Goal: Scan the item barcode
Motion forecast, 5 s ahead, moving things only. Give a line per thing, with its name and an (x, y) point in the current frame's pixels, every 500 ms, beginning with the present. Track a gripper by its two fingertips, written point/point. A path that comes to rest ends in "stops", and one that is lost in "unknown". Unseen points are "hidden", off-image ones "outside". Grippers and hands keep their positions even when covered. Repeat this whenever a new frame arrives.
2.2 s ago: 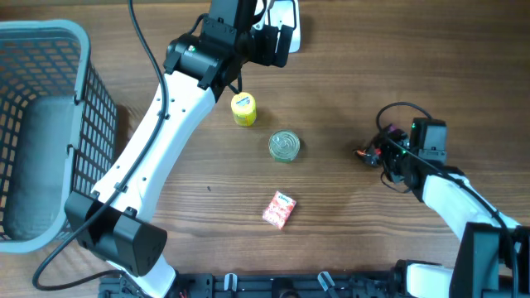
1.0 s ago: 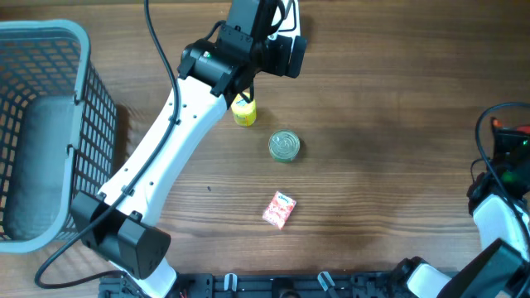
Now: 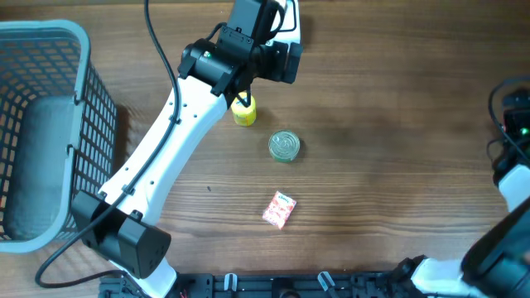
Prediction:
small tin can: (284, 146) (284, 146) (284, 146) (284, 146) hidden hidden (275, 154) (288, 169) (287, 125) (281, 63) (273, 11)
robot's left gripper: (249, 45)/(294, 57) (125, 45)/(175, 21) (122, 32)/(176, 13) (107, 33)/(162, 12) (106, 36)/(162, 16) (103, 37)/(159, 16) (104, 42)/(159, 22) (103, 44)/(159, 24) (106, 45)/(160, 26) (119, 49)/(171, 32) (96, 51)/(149, 32)
robot's right gripper: (522, 91)/(526, 127) (340, 116)/(374, 117) (284, 129)/(306, 102) (269, 156)/(288, 125) (275, 165)/(294, 136) (275, 154)/(292, 135) (267, 149)/(294, 152) (276, 167)/(300, 181) (274, 153)/(297, 160) (271, 51)/(296, 43) (266, 21)/(290, 8)

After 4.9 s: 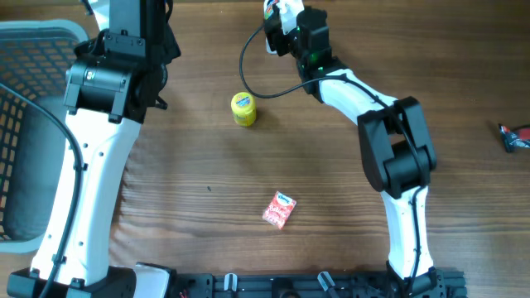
red and black snack packet: (517, 137) (517, 137) (517, 137) hidden hidden (527, 156) stops
small tin can: (273, 11) (273, 12) hidden hidden (500, 120) (504, 117) stops
small yellow bottle: (243, 109) (243, 109) (243, 109) (243, 109) (243, 109) (243, 109) (243, 109) hidden hidden (273, 131) (274, 130)
robot's left gripper: (96, 51)/(150, 32) (96, 51)/(149, 32) (96, 52)/(149, 33) (136, 48)/(188, 34) (209, 53)/(259, 50) (207, 50)/(257, 47) (39, 100)/(105, 70) (59, 93)/(124, 67) (51, 96)/(117, 68) (51, 102)/(117, 75) (52, 104)/(117, 76)
robot's right gripper: (266, 20)/(291, 7) (265, 23)/(289, 10) (264, 25)/(288, 11) (391, 44)/(423, 40) (496, 109)/(516, 129) (499, 84)/outside (246, 121)/(279, 99) (225, 119)/(245, 84) (232, 119)/(243, 100) (261, 125)/(285, 124) (266, 140)/(304, 132)

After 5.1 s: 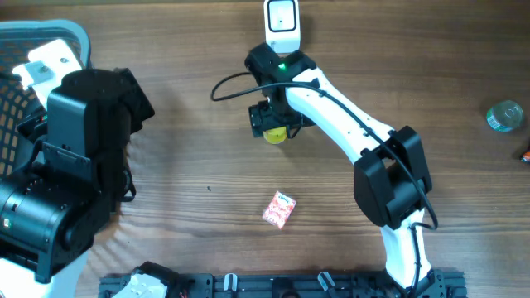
small yellow bottle: (274, 130) (274, 130) (275, 132) (277, 138) (259, 164) (262, 102) (266, 41) (267, 4) hidden hidden hidden
robot's left gripper: (52, 105)/(117, 76) (53, 110)/(116, 80) (53, 111)/(116, 82) (53, 112)/(116, 83) (73, 102)/(134, 76) (77, 100)/(137, 75) (80, 95)/(137, 65) (68, 94)/(126, 62) (65, 97)/(123, 65) (64, 100)/(122, 68) (206, 83)/(256, 75)
robot's right gripper: (261, 132)/(299, 124) (256, 131)/(289, 123) (260, 137)/(289, 130) (268, 144)/(288, 139) (246, 167)/(268, 169) (245, 162)/(267, 164) (257, 41)/(276, 35) (263, 3)/outside (272, 11)/(292, 5) outside outside

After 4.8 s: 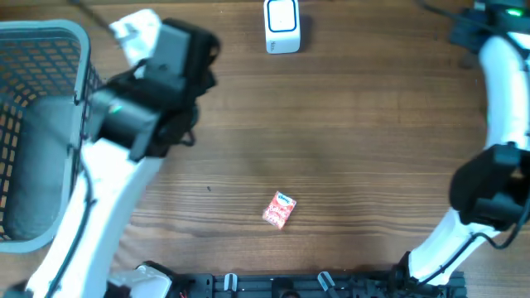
small tin can: hidden (512, 110) (465, 106) (486, 113) (482, 111) (478, 110) (475, 109) (477, 110) stops
robot's left gripper: (138, 80)/(191, 60) (229, 90)/(278, 86) (229, 89)/(278, 86) (236, 116)/(281, 120) (109, 85)/(167, 65) (27, 145)/(87, 109) (25, 146)/(85, 109) (25, 148)/(85, 111) (25, 148)/(86, 112) (18, 157)/(79, 120) (19, 158)/(79, 121)
robot's right gripper: (473, 34)/(498, 42) outside outside (486, 83)/(519, 122) (290, 177)/(316, 149) (262, 208)/(285, 174) (271, 233)/(292, 201) (264, 224)/(285, 193) (264, 221)/(288, 192) (268, 211)/(290, 191) (269, 216)/(295, 197)

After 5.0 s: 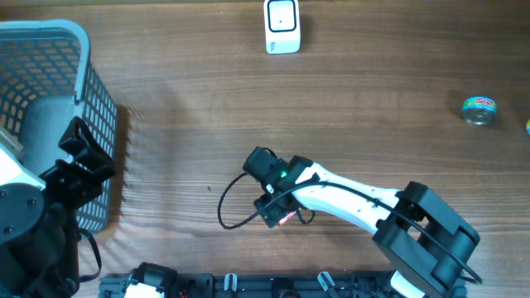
pink tissue pack: (282, 210) (283, 214) (275, 201) (264, 183) (278, 88) (290, 24) (280, 10) (273, 8) hidden hidden (480, 121)
robot's left gripper: (19, 158)/(79, 121) (26, 155)/(86, 120) (96, 146)/(145, 119) (101, 143)/(149, 117) (102, 142)/(150, 115) (93, 146)/(139, 118) (95, 146)/(140, 117) (95, 146)/(140, 117) (95, 146)/(139, 116) (114, 141)/(157, 113) (118, 141)/(161, 114)
robot's right gripper: (269, 216)/(295, 197) (266, 216)/(289, 208) (256, 185)/(272, 198) (252, 180)/(266, 194) (259, 67)/(273, 64) (283, 35)/(307, 30) (270, 5)/outside (265, 8)/(287, 2) outside (459, 83)/(484, 93) (460, 122)/(483, 138)

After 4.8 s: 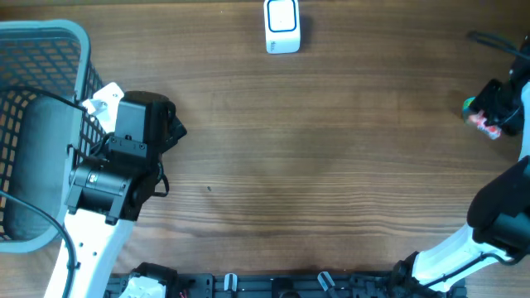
small tin can: (479, 110) hidden hidden (488, 99) stops
pink tissue pack: (484, 124) (473, 115) (471, 113) stops
robot's left gripper: (117, 141)/(160, 114) (118, 141)/(161, 114) (117, 143)/(160, 115) (115, 143)/(158, 115) outside/(27, 41) outside/(33, 161) outside/(72, 183) outside/(36, 281) (95, 152)/(159, 153) (126, 146)/(176, 152) (139, 156)/(184, 161)
robot's right gripper: (477, 114)/(498, 128) (469, 100)/(492, 117) (475, 86)/(498, 104) (464, 97)/(499, 121) (523, 14)/outside (484, 156)/outside (488, 187)/outside (465, 189)/outside (384, 152)/(438, 139) (379, 155)/(425, 148) (372, 161)/(413, 158)

